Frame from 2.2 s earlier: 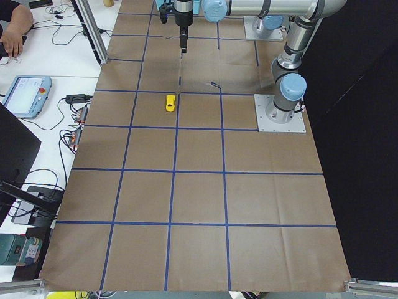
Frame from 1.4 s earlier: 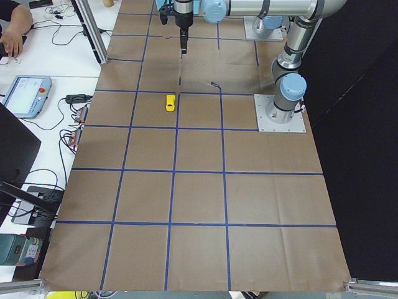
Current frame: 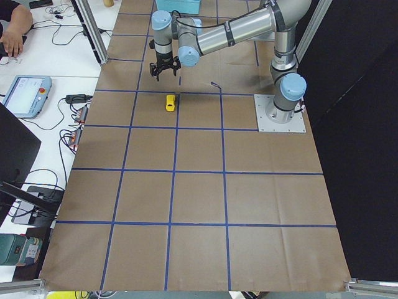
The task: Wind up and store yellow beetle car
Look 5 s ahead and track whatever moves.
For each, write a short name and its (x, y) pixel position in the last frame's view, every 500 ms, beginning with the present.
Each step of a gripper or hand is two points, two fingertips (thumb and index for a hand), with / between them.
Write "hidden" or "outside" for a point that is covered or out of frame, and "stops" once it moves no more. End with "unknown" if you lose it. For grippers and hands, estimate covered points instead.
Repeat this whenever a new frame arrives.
yellow beetle toy car: (170, 103) (170, 103) (170, 103) (170, 103) (169, 101) (167, 96) (166, 91) (166, 91) (166, 94) (166, 96) (166, 97)
robot's left gripper: (159, 80)/(174, 75) (163, 95)/(180, 93) (164, 101)/(180, 101) (165, 103)/(178, 103) (167, 103)/(174, 103) (164, 92)/(171, 93) (163, 89)/(171, 89) (164, 92)/(171, 92) (164, 95)/(171, 95) (164, 97)/(171, 97) (164, 99)/(171, 99)

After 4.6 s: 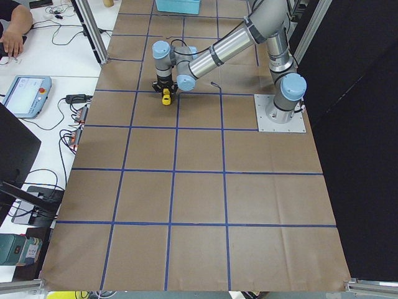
yellow beetle toy car: (166, 97) (166, 98) (166, 99) (165, 101) (165, 103) (164, 105) (164, 107) (164, 111) (163, 114) stops
robot's left gripper: (164, 98)/(171, 98) (164, 99)/(171, 99) (163, 99)/(171, 99) (163, 102)/(170, 102) (162, 103)/(170, 103) (162, 104)/(169, 104) (161, 107)/(169, 107) (161, 111)/(169, 111) (161, 115)/(168, 114) (160, 117)/(168, 117) (160, 121)/(168, 121)

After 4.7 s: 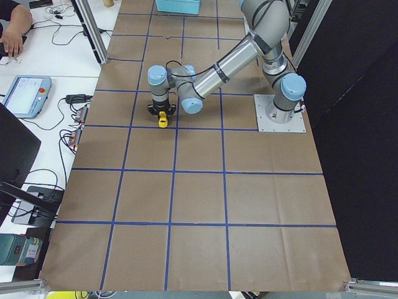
yellow beetle toy car: (163, 119) (163, 112) (164, 105) (164, 93) (161, 46) hidden hidden hidden hidden hidden hidden
human hand: (1, 44)/(10, 56) (1, 44)/(10, 56) (1, 44)/(10, 56) (1, 44)/(10, 56) (1, 44)/(10, 56) (1, 44)/(10, 56) (1, 43)/(9, 56) (0, 43)/(5, 53) (0, 42)/(3, 52) stops
robot's left gripper: (160, 119)/(168, 119) (160, 122)/(168, 122) (159, 122)/(169, 122) (157, 104)/(174, 102) (163, 68)/(178, 61) (171, 59)/(176, 47) (177, 59)/(178, 46) stops
robot's right gripper: (184, 2)/outside (184, 2)/outside (183, 2)/outside (182, 3)/outside (182, 3)/outside (183, 4)/outside (183, 4)/outside (181, 7)/(180, 1) (173, 10)/(166, 5) (172, 13)/(160, 9) (170, 13)/(158, 11)

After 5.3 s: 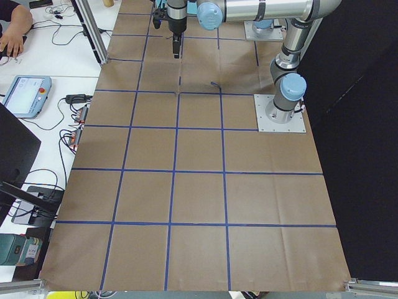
robot's right gripper: (169, 13)/(156, 12) (166, 15)/(154, 14) (165, 18)/(154, 17) (162, 17)/(156, 16) (158, 6)/(152, 5) outside outside outside outside outside (186, 1)/outside

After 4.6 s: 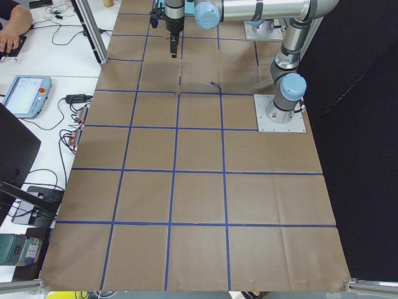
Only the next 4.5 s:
robot's right gripper: outside (186, 2)/outside (186, 3)/outside outside outside outside outside outside stops

